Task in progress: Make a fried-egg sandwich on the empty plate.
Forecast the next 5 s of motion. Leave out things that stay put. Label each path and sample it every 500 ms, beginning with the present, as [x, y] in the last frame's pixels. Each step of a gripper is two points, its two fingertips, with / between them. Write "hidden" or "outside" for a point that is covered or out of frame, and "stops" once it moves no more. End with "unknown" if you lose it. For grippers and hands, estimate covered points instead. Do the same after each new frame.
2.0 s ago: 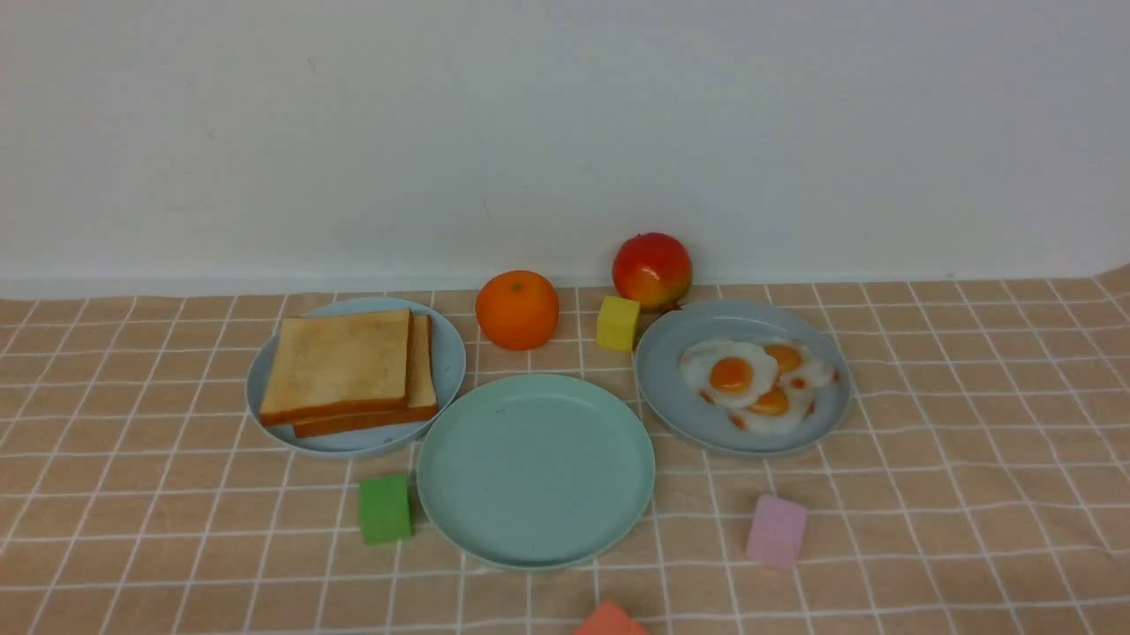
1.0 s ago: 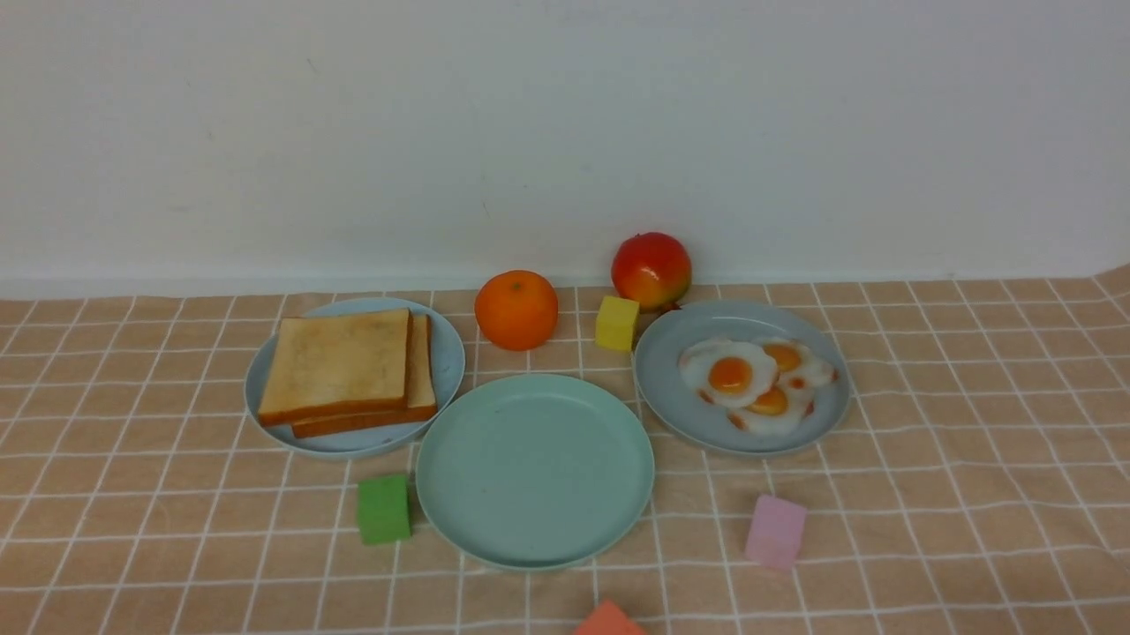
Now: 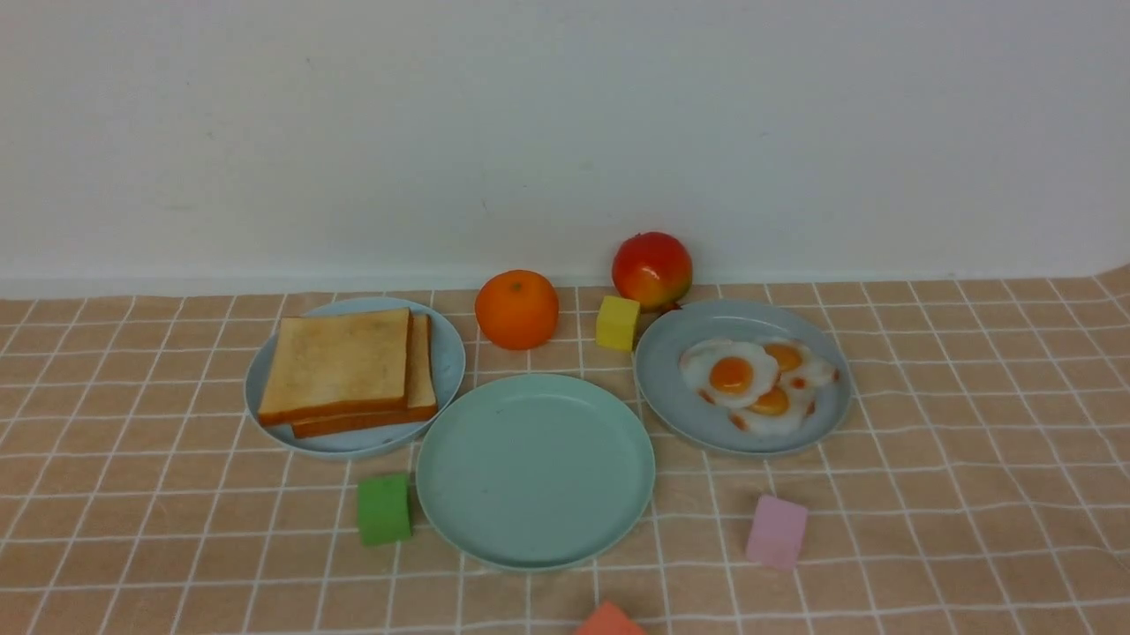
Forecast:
toast slice: [335, 367] [335, 367] [335, 367] [335, 367] [336, 367] [339, 367] [343, 367] [345, 370] [346, 375] [347, 364] [349, 319]
robot's left gripper: outside outside outside [233, 394]/[265, 376] [260, 368]/[289, 366] [270, 386]/[299, 383] [284, 390]/[284, 390] [280, 365]/[283, 364] [260, 372]/[301, 362] [278, 397]/[307, 390] [288, 356]/[289, 356]
robot's right gripper: outside outside outside [1007, 457]/[1050, 460] [909, 567]/[947, 561] [907, 576]/[946, 571] [908, 601]/[946, 596] [910, 611]/[948, 605] [909, 615]/[947, 609] stops

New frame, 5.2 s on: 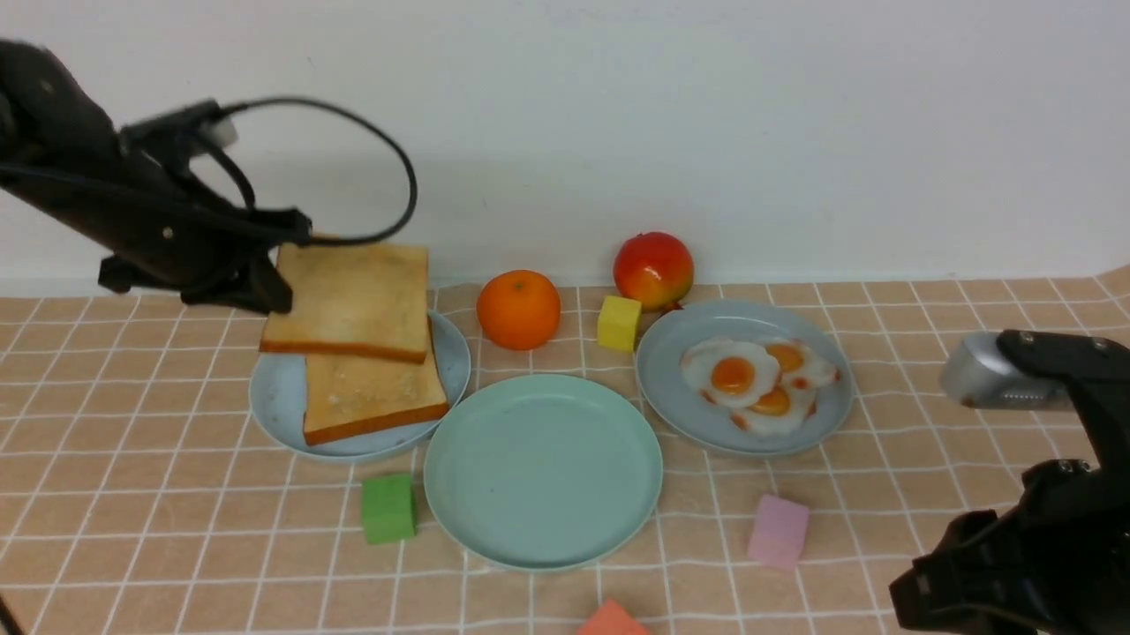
toast slice: [350, 303] [499, 392] [551, 453] [544, 478] stops
robot's left gripper: [283, 303]/[284, 302] [440, 417]/[440, 417] [483, 463]/[484, 462] [466, 479]/[498, 464] [378, 337]/[425, 331] [517, 473]/[517, 473] [469, 477]/[469, 477] stops
robot's right gripper: [899, 608]/[937, 603] [894, 593]/[931, 587] [890, 582]/[927, 576] [877, 542]/[914, 537] [885, 377]/[922, 382] [804, 319]/[833, 331] [761, 323]/[797, 330] [751, 357]/[777, 363] [781, 365]/[781, 365] [766, 356]/[772, 360] [755, 345]/[783, 361]

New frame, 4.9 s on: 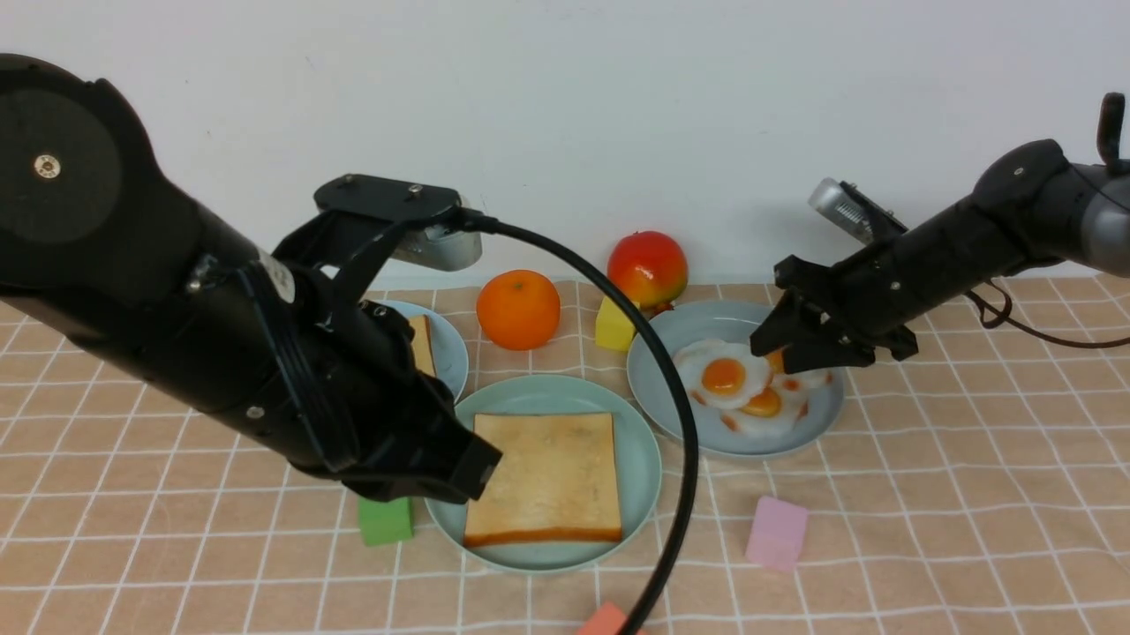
toast slice: [544, 478] [544, 478] [544, 478] [544, 478] [544, 478] [544, 478] [534, 481] [519, 485] stops
fried egg: [722, 374] [719, 375] [715, 376] [715, 375] [721, 364] [669, 360] [549, 424] [521, 470] [530, 480] stops
robot's left gripper: [464, 479]/[468, 481] [464, 479]/[468, 481] [463, 477]/[468, 480] [458, 474]/[465, 478] [443, 470]/[452, 475] [384, 481]/[394, 486] [369, 489]/[382, 496] [367, 490]/[383, 499] [417, 432]/[434, 440] [311, 354]/[328, 351] [274, 389]/[309, 371]
robot's right gripper: [754, 345]/[784, 362] [752, 355]/[774, 369] [742, 352]/[763, 367] [750, 361]/[760, 367] [763, 337]/[769, 340] [714, 310]/[719, 312] [550, 410]/[555, 411] [577, 435]/[591, 435] [678, 305]/[717, 294] [849, 265]/[854, 262] [897, 435]/[897, 435]

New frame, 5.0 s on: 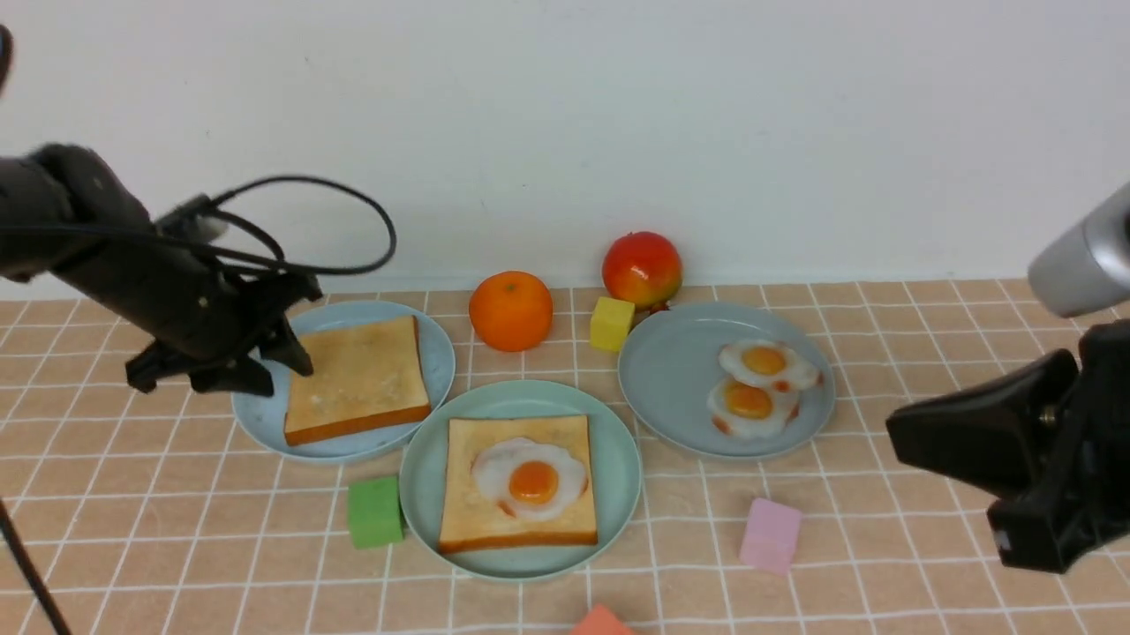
toast slice: [357, 379] [362, 378] [431, 404] [524, 440] [530, 455] stops
robot's left gripper: [272, 382]/[306, 364] [304, 419]/[322, 409] [341, 320]/[349, 317] [470, 469]/[477, 465] [458, 488]/[485, 476] [433, 450]/[484, 438] outside outside outside outside outside
robot's right gripper: [899, 435]/[899, 435] [890, 443]/[891, 443] [885, 452]/[886, 450] [884, 454]/[887, 451] [883, 455]/[887, 452] [960, 547]/[965, 541] outside outside outside outside outside

